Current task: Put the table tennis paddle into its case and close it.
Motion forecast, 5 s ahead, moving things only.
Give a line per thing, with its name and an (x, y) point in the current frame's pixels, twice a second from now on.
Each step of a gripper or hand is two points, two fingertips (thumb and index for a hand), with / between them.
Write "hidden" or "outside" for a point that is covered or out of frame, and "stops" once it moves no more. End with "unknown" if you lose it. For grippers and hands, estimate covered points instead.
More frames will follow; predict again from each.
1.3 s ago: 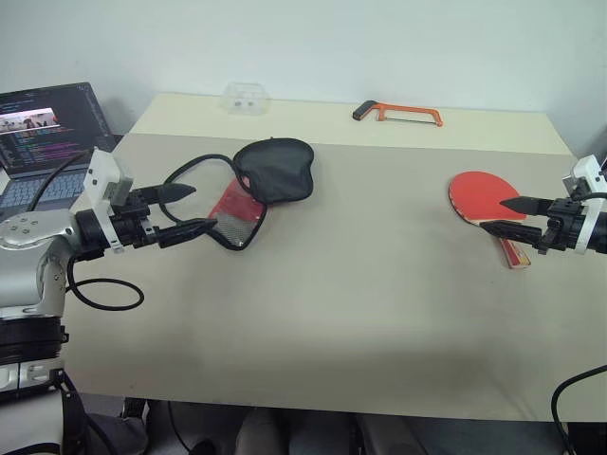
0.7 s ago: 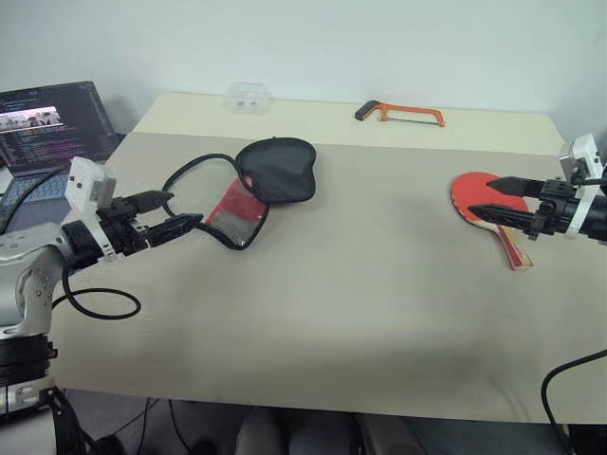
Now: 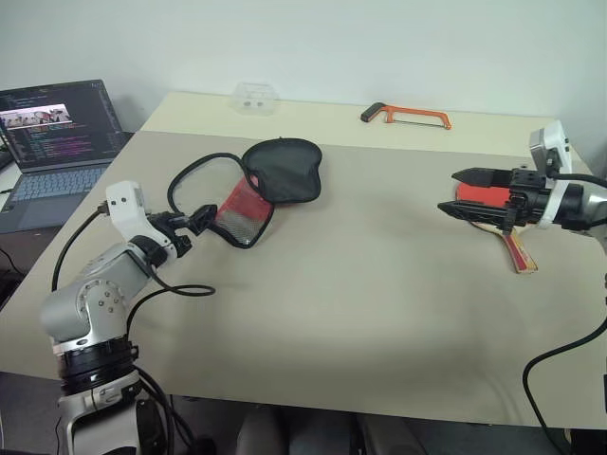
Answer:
red and black paddle case: (249, 187) (253, 186) (257, 185) (266, 178) (278, 169) (331, 185) (374, 197) (382, 203) (391, 210) (397, 214) (396, 212)
red table tennis paddle: (497, 212) (501, 214) (504, 216) (509, 219) (512, 220) stops
left gripper: (197, 219)/(216, 206) (211, 219)/(226, 209) (226, 219)/(236, 212) (241, 213)/(248, 209) (241, 196)/(249, 194) (282, 199)/(287, 201) (321, 202)/(323, 206) (332, 213)/(334, 217) (343, 224)/(344, 228) (348, 229)/(352, 234) (345, 225)/(355, 233)
right gripper: (451, 175)/(436, 205) (446, 177)/(432, 206) (441, 178)/(427, 207) (435, 180)/(421, 209) (436, 178)/(421, 207) (449, 177)/(431, 205) (458, 176)/(437, 203) (461, 174)/(438, 199) (465, 172)/(439, 194) (469, 171)/(442, 191) (474, 171)/(444, 188)

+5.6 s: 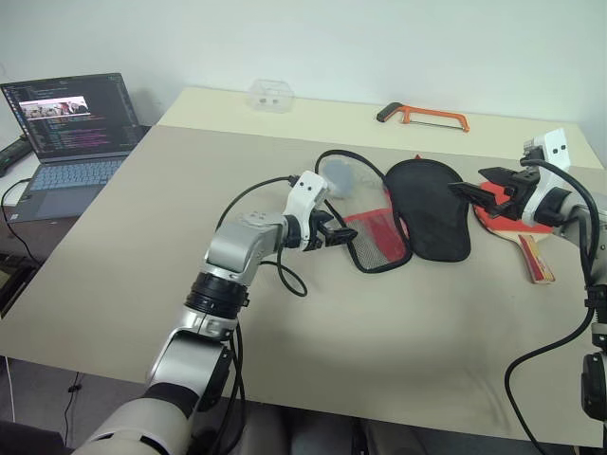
red and black paddle case: (395, 210) (398, 211) (395, 214) (393, 218) (390, 222) (392, 227) stops
left gripper: (335, 216)/(358, 232) (336, 235)/(362, 246) (341, 241)/(364, 248) (344, 245)/(360, 250) (347, 249)/(356, 253) (343, 249)/(356, 256) (329, 243)/(351, 255) (302, 228)/(328, 250) (300, 235)/(316, 266) (303, 241)/(316, 276) (307, 243)/(319, 279)
right gripper: (478, 170)/(447, 185) (475, 174)/(445, 189) (475, 175)/(445, 190) (476, 175)/(446, 191) (478, 176)/(447, 191) (483, 178)/(452, 192) (492, 180)/(460, 193) (522, 185)/(485, 193) (532, 217)/(504, 222) (527, 234)/(505, 237) (518, 239)/(501, 242)

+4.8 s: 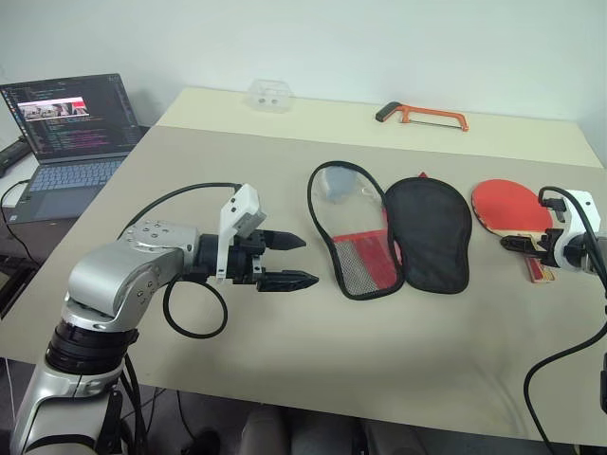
red and black paddle case: (391, 231) (391, 231) (391, 231) (390, 231) (387, 229) (385, 228) (383, 228) (378, 228) (378, 228) (383, 229) (388, 230)
red table tennis paddle: (513, 217) (511, 217) (508, 216) (495, 205) (450, 191) (429, 201) (423, 215) (415, 217) (414, 219) (420, 221) (427, 223)
left gripper: (307, 244)/(320, 279) (306, 243)/(319, 278) (306, 242)/(319, 278) (305, 242)/(318, 278) (304, 244)/(318, 280) (303, 247)/(317, 282) (303, 248)/(317, 284) (302, 248)/(316, 284) (301, 247)/(315, 282) (302, 239)/(311, 263) (303, 231)/(308, 243)
right gripper: (519, 238)/(500, 241) (516, 240)/(503, 243) (514, 243)/(506, 246) (500, 230)/(494, 233) (453, 219)/(447, 222) (430, 230)/(424, 232) (427, 246)/(421, 249) (425, 246)/(414, 253) (435, 241)/(408, 265) (465, 230)/(442, 262) (494, 218)/(476, 258)

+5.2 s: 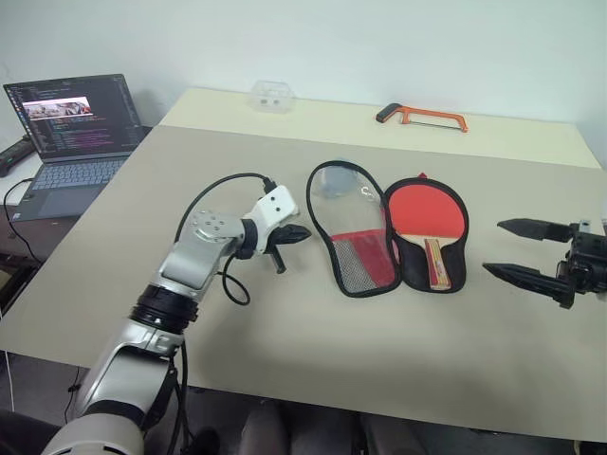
red and black paddle case: (389, 230) (406, 232) (422, 234) (427, 234) (425, 235) (415, 233) (410, 233) (401, 232) (396, 230) (395, 228) (386, 255)
red table tennis paddle: (428, 224) (429, 224) (431, 224) (427, 225) (426, 225) (416, 224) (411, 224) (403, 224) (396, 222) (394, 221) (384, 245)
blue-grey plush keychain: (338, 178) (340, 177) (342, 177) (340, 178) (340, 180) (331, 181) (326, 180) (319, 182) (315, 183) (314, 183) (319, 184)
left gripper: (309, 231)/(312, 234) (355, 219)/(358, 222) (401, 207)/(405, 210) (390, 206)/(396, 215) (349, 212)/(362, 245) (333, 213)/(349, 249) (329, 214)/(346, 251) (332, 216)/(348, 253) stops
right gripper: (496, 224)/(482, 264) (511, 222)/(490, 259) (525, 221)/(498, 254) (518, 244)/(491, 257) (489, 264)/(479, 264) (464, 258)/(458, 259) (436, 248)/(431, 253) (421, 245)/(417, 250) (413, 244)/(409, 248) (410, 244)/(406, 248) (398, 279)/(395, 284)

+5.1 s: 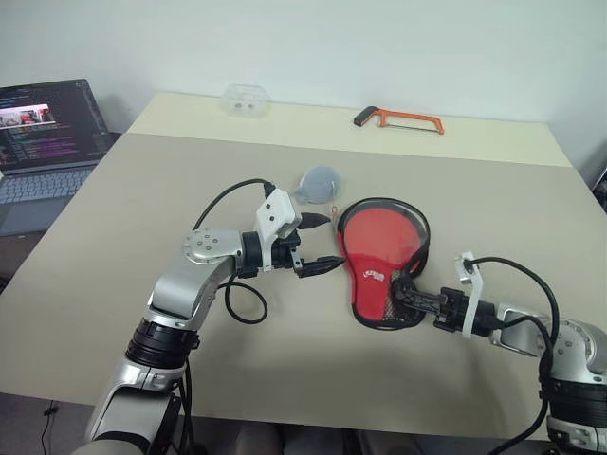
red and black paddle case: (383, 262) (368, 297) (365, 316) (365, 334) (365, 338) (366, 335) (365, 335) (365, 334) (362, 332) stops
red table tennis paddle: (381, 251) (366, 283) (363, 301) (363, 317) (363, 320) (365, 318) (364, 318) (364, 317) (361, 316) stops
blue-grey plush keychain: (320, 185) (334, 209) (336, 217) (337, 230) (338, 230) (341, 228) (340, 228) (341, 229) (340, 229) (342, 224) (343, 219)
left gripper: (332, 220)/(347, 259) (327, 223)/(343, 262) (327, 225)/(342, 264) (328, 228)/(342, 268) (329, 229)/(343, 269) (329, 226)/(343, 266) (326, 210)/(343, 247) (326, 202)/(344, 234) (331, 208)/(347, 234) (336, 210)/(348, 227) (341, 212)/(349, 221)
right gripper: (396, 287)/(392, 293) (382, 333)/(378, 337) (378, 356)/(374, 361) (377, 378)/(373, 384) (377, 384)/(373, 393) (410, 360)/(400, 380) (422, 272)/(405, 297) (365, 267)/(343, 297) (353, 270)/(332, 301) stops

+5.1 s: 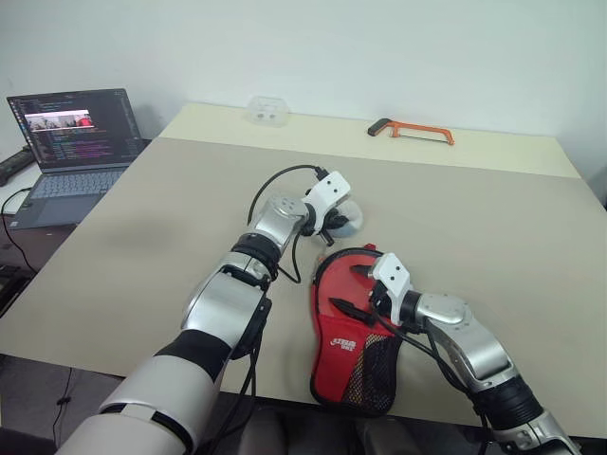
red and black paddle case: (359, 329) (359, 332) (359, 335) (359, 335) (358, 334) (359, 333) (365, 336) (368, 337) stops
blue-grey plush keychain: (343, 218) hidden hidden (428, 251) (424, 256) (429, 253) (436, 253) (440, 253) (439, 253) (440, 251) (437, 241)
left gripper: (342, 212)/(349, 220) (372, 208)/(377, 215) (404, 215)/(407, 222) (417, 241)/(421, 257) (412, 224)/(422, 271) (397, 206)/(400, 250) (375, 208)/(373, 251) (367, 255)/(372, 297) (379, 271)/(390, 310) (384, 267)/(398, 305) (388, 272)/(402, 310)
right gripper: (349, 267)/(328, 299) (347, 269)/(326, 300) (345, 270)/(323, 301) (345, 271)/(323, 301) (343, 270)/(322, 302) (343, 270)/(325, 304) (368, 269)/(353, 306) (438, 246)/(420, 283) (465, 228)/(442, 259) (446, 237)/(425, 266) (438, 243)/(419, 255)
human hand: outside outside (9, 293)/(14, 290) (17, 333)/(7, 330) outside outside outside outside outside outside outside

